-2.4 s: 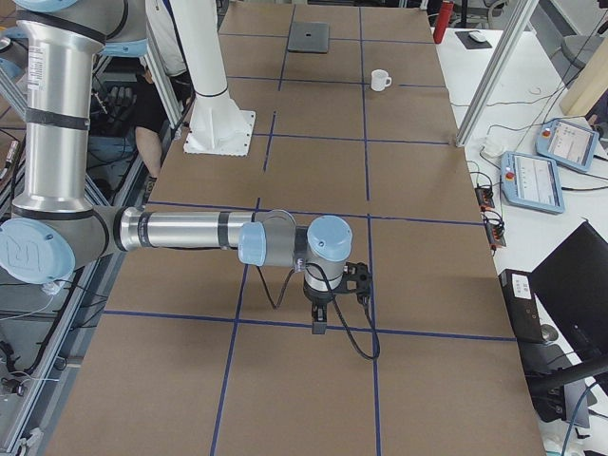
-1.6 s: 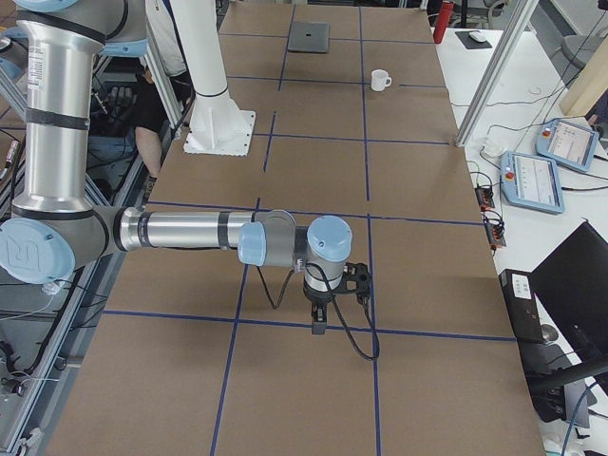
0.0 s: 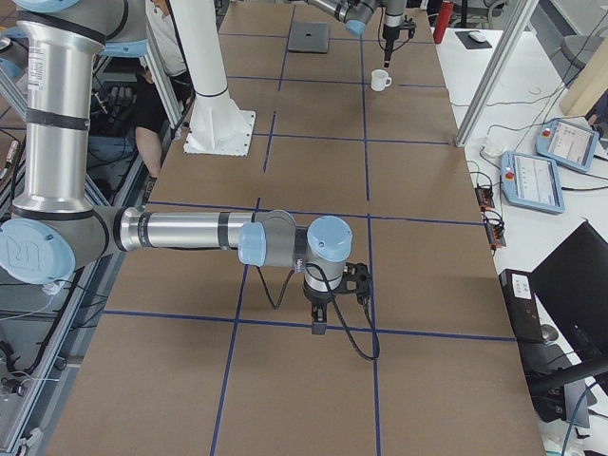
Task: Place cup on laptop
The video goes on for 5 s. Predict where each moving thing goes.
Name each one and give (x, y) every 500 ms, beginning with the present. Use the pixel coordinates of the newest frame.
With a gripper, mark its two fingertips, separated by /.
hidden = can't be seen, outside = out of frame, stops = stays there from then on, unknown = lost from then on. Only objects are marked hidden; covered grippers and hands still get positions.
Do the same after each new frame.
white cup: (380, 81) (380, 81) (380, 81) (378, 78) (366, 64) (354, 50) (330, 39) (310, 30) (308, 29) stops
robot's left gripper: (387, 59)/(385, 69) (392, 70)/(391, 80) (388, 78)/(387, 87) (387, 82)/(386, 89) (388, 78)/(388, 80) (364, 55)/(364, 57) (333, 40)/(333, 42) (318, 36)/(318, 37) (316, 36)/(315, 37) (314, 35)/(314, 37) (318, 30)/(316, 35)

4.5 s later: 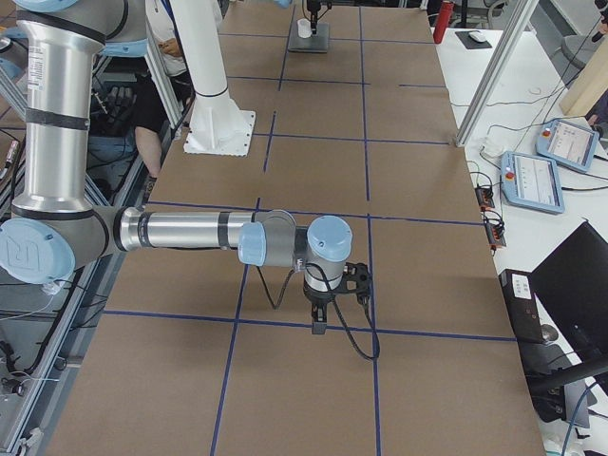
robot's left gripper: (314, 35)/(314, 37) (318, 29)/(316, 34) (324, 8)/(323, 13) outside outside outside stops

